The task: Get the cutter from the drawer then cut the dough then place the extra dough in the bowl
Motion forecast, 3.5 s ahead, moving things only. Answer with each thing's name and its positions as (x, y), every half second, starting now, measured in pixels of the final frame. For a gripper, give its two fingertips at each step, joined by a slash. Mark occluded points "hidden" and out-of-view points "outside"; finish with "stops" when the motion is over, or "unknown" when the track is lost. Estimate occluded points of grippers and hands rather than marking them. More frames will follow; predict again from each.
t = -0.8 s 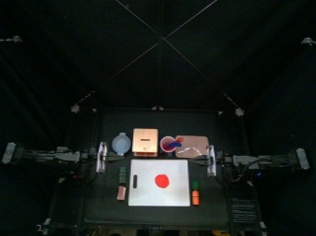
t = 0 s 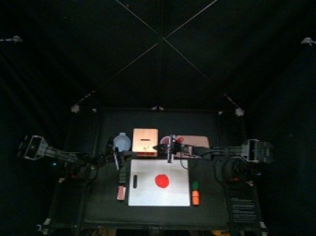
left gripper: (137, 154)/(137, 154) (140, 156)/(140, 155) (144, 157)/(143, 155) (148, 159)/(146, 155) (147, 158)/(146, 156) (147, 157)/(147, 156) (147, 160)/(147, 159) (148, 163)/(147, 162)
right gripper: (153, 147)/(153, 147) (147, 146)/(147, 146) (142, 145)/(142, 145) (137, 144)/(137, 143) stops

